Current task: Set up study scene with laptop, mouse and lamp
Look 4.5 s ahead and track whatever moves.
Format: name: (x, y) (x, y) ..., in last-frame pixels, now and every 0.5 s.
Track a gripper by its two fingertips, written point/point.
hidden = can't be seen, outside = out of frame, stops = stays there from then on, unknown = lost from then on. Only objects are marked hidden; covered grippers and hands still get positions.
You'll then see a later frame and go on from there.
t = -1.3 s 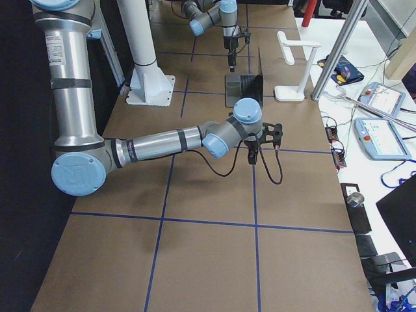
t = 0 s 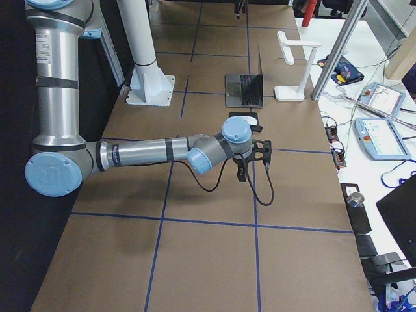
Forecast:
robot's left gripper: (243, 13)/(238, 19) outside/(236, 1) outside outside outside outside outside stops
robot's right gripper: (246, 156)/(245, 177) (241, 170)/(242, 191) (234, 180)/(237, 202) (233, 181)/(236, 203) (234, 182)/(237, 204) (234, 183)/(237, 205) (234, 183)/(237, 205) (237, 182)/(240, 203) stops

